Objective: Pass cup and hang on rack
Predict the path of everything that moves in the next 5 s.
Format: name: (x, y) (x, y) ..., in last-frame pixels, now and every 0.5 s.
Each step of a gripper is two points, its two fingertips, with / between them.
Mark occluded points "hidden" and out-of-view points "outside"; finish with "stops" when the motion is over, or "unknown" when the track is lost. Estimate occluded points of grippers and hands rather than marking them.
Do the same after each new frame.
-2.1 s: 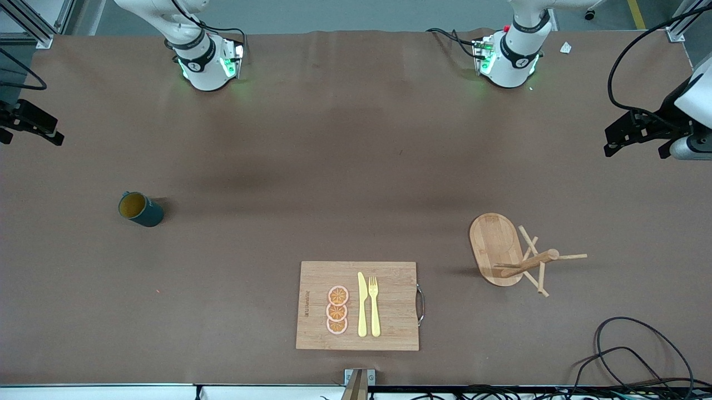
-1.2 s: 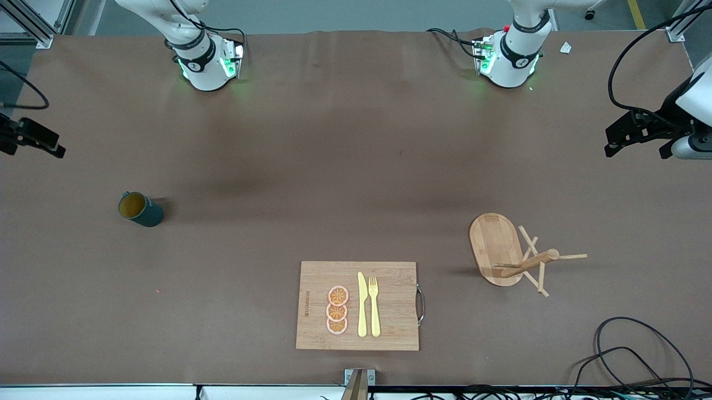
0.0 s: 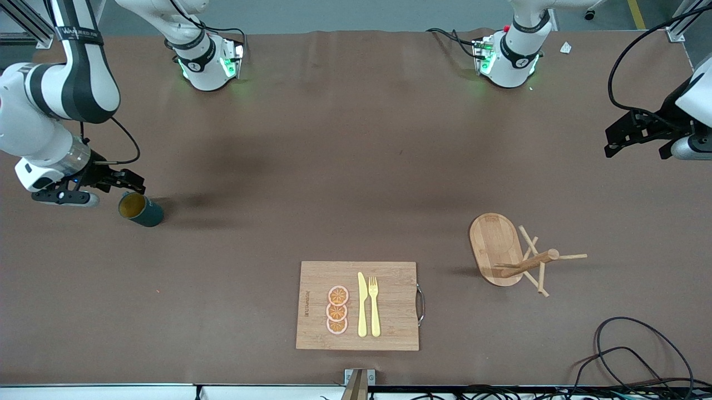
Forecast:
dark teal mug: (141, 209) (141, 209) (141, 209) (141, 209) (141, 209) (142, 209) (144, 207) (149, 205) (184, 194) (247, 183) (306, 173)
robot's right gripper: (109, 189)/(141, 191) (120, 200)/(151, 202) (121, 207)/(150, 209) (125, 208)/(153, 210) (134, 205)/(160, 207) (142, 206)/(156, 207) (149, 205)/(152, 206) (151, 203)/(153, 203) (190, 190)/(192, 190) (258, 175)/(260, 175) (319, 168)/(321, 168)

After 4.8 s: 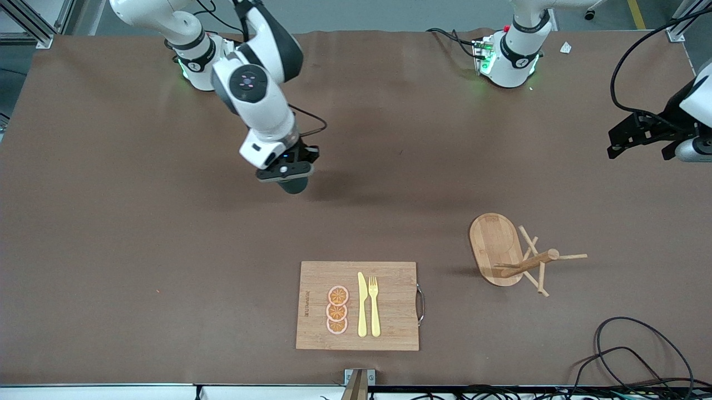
dark teal mug: (290, 177) (334, 168) (351, 162) (365, 165) (372, 167) stops
robot's left gripper: (612, 155)/(662, 156) (618, 161)/(668, 161) (601, 175)/(648, 174) (602, 178)/(647, 176) (599, 183)/(641, 179) (560, 185)/(599, 172) (518, 179)/(554, 160) (488, 171)/(523, 150) (471, 168)/(506, 146) (449, 164)/(484, 141) (429, 161)/(462, 138)
robot's right gripper: (302, 170)/(304, 170) (345, 163)/(346, 163) (362, 157)/(364, 157) (381, 158)/(383, 158) (383, 162)/(385, 162) (384, 165)/(385, 165) (382, 167)/(387, 167) (377, 167)/(393, 167) (369, 167)/(394, 167) (361, 161)/(388, 162) (298, 155)/(329, 162)

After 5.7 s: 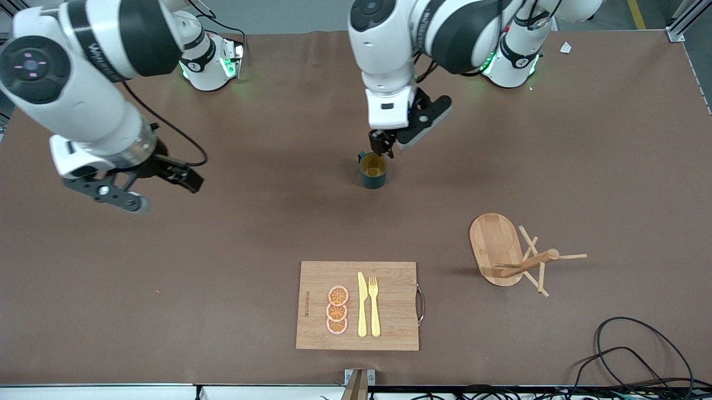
dark teal mug: (373, 171) (373, 171) (373, 171) (373, 171) (373, 171) (374, 171) (370, 174) (372, 179) (383, 185) (415, 193) (472, 202)
robot's left gripper: (392, 156)/(420, 131) (357, 154)/(381, 132) (348, 158)/(369, 137) (355, 166)/(373, 146) (357, 170)/(371, 155) (364, 170)/(369, 165) (361, 172)/(365, 167) (351, 171)/(356, 166) (357, 171)/(362, 165) (395, 175)/(400, 169) (463, 184)/(466, 178)
robot's right gripper: (154, 173)/(194, 188) (85, 195)/(128, 206) (10, 180)/(59, 188) outside/(38, 173) outside/(35, 171) outside/(37, 171) outside/(29, 170) stops

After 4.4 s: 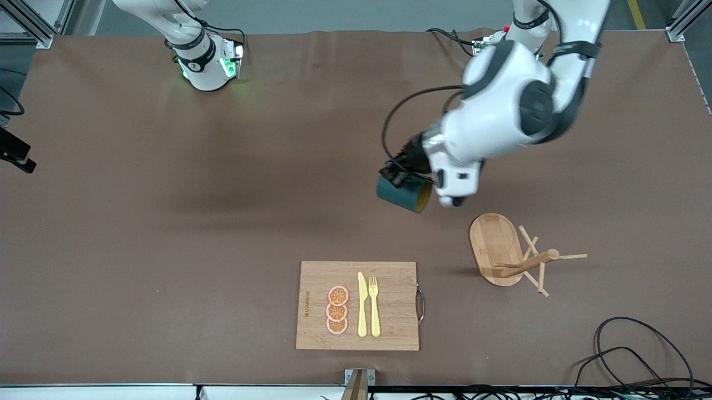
dark teal mug: (404, 191) (467, 200) (494, 209) (507, 211) (522, 216) (521, 223) (522, 227) (521, 232) (516, 238) stops
robot's left gripper: (382, 174)/(387, 167) (455, 183)/(459, 177) (489, 193)/(492, 187) (505, 194)/(507, 189) (522, 196)/(524, 192) (521, 204)/(522, 200) (529, 209)/(530, 205) (533, 217)/(534, 203) (563, 214)/(564, 193) (586, 186)/(603, 171) (582, 168)/(621, 162)

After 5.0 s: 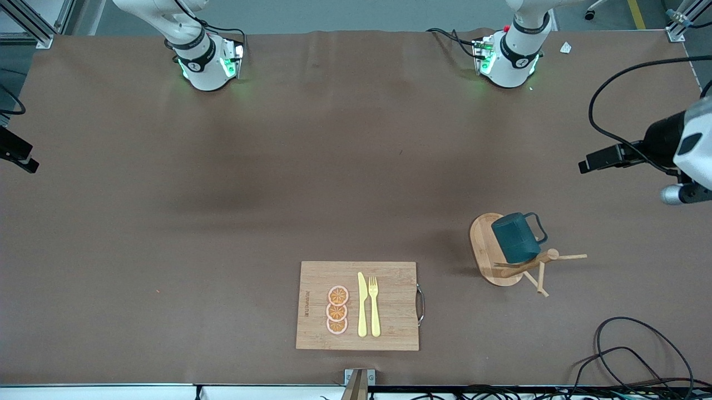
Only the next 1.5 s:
robot's left gripper: (582, 169)/(621, 163) (596, 144)/(645, 142) (615, 114)/(667, 110) unknown

